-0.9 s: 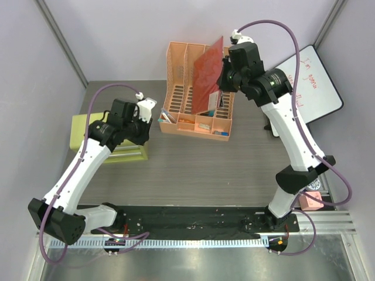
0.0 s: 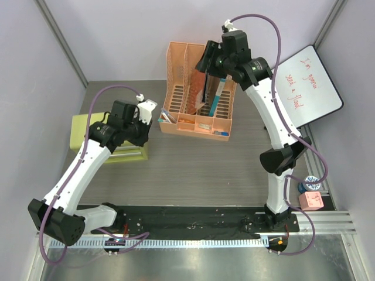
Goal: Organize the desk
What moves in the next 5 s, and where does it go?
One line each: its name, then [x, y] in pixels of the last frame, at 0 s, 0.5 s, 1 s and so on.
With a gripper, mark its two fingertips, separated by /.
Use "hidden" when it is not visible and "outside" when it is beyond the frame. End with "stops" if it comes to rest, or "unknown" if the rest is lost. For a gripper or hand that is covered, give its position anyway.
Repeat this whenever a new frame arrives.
red folder: [200, 84] [201, 84] [202, 84] [202, 84] [201, 83] [198, 78] [195, 75] [198, 78] stops
robot's left gripper: [145, 138]/[148, 139] [146, 140]/[148, 141] [147, 141]/[149, 142] [147, 141]/[149, 142] [146, 142]/[148, 144] [146, 143]/[148, 145] [146, 144]/[148, 145] [146, 144]/[148, 145] [131, 127]/[133, 127] [91, 133]/[93, 133] [75, 146]/[78, 146]
robot's right gripper: [197, 67]/[209, 70] [199, 78]/[214, 80] [197, 119]/[216, 116] [189, 111]/[208, 109] [196, 105]/[206, 105] [196, 99]/[201, 99] [192, 84]/[197, 84] [187, 84]/[208, 86] [184, 102]/[205, 99] [192, 136]/[206, 132] [196, 125]/[208, 123]

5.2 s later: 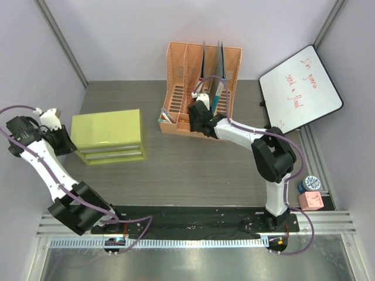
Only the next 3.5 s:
red folder: [200, 79] [200, 79] [200, 78] [199, 81] [201, 90] [200, 91] [209, 98] [218, 106]
orange desk organizer: [200, 91] [200, 91] [200, 90] [202, 92] [206, 103] [204, 104] [212, 112] [221, 121]
green drawer box: [109, 136] [109, 136] [109, 136] [117, 135] [127, 133] [129, 131] [138, 128] [146, 124]
teal folder: [219, 80] [219, 80] [219, 80] [220, 80] [225, 89] [223, 89] [232, 99] [241, 109]
robot's left gripper: [74, 148]/[76, 148] [63, 150]/[66, 149] [65, 143]/[67, 142] [77, 139]/[80, 139] [92, 144]/[94, 143] [93, 140]/[96, 139] [95, 125]/[98, 125] [106, 116]/[111, 117]
robot's right gripper: [195, 126]/[205, 124] [192, 121]/[202, 120] [194, 120]/[202, 120] [200, 122]/[201, 122] [206, 135]/[206, 135] [203, 136]/[203, 136] [205, 149]/[205, 149] [211, 157]/[215, 157]

